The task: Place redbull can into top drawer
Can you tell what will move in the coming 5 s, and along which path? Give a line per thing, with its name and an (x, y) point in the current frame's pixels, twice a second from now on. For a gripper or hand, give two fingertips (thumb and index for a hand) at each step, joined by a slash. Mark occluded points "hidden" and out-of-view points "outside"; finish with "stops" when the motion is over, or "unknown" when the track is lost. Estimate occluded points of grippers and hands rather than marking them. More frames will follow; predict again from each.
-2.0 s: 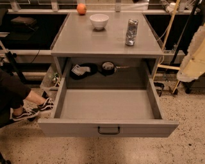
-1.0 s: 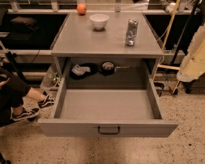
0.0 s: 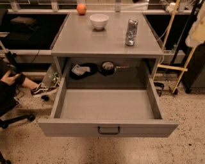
robot gripper: (190, 45)/(188, 41) (179, 39)/(176, 36) (170, 36)/(168, 33) (164, 33)/(161, 31) (153, 29)/(152, 26) (145, 22)/(145, 18) (142, 20)/(142, 16) (129, 28)/(134, 20) (125, 30)/(132, 21) (120, 32)/(130, 23) (119, 32)/(128, 25)
human hand: (10, 71)/(20, 74) (14, 68)/(24, 71) outside outside (1, 79)/(11, 82) (1, 80)/(11, 84) outside outside outside outside outside

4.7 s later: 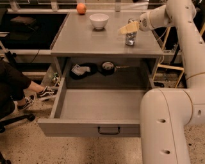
silver Red Bull can: (132, 32) (130, 32) (131, 33) (136, 33) (151, 30) (155, 30) (159, 30) (162, 33) (159, 40) (151, 52) (140, 73)
robot gripper: (118, 32)/(129, 23) (120, 32)/(127, 25) (123, 32)/(127, 26) (130, 30)/(133, 25) (144, 26)/(148, 19) (148, 26)/(153, 20) (151, 27)/(158, 21) (153, 30)/(161, 24) (151, 38)/(158, 31) (144, 51)/(151, 44) (133, 73)/(140, 66)

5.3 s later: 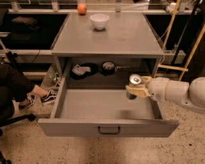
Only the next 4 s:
silver Red Bull can: (134, 87) (132, 95) (132, 98) stops
robot gripper: (126, 88)/(134, 80) (126, 96)/(133, 88) (127, 100)/(132, 92) (127, 100)/(132, 92) (125, 105)/(137, 88) (125, 108)/(143, 82) (129, 104)/(149, 78) (154, 98)/(176, 72) (187, 86)/(204, 66)

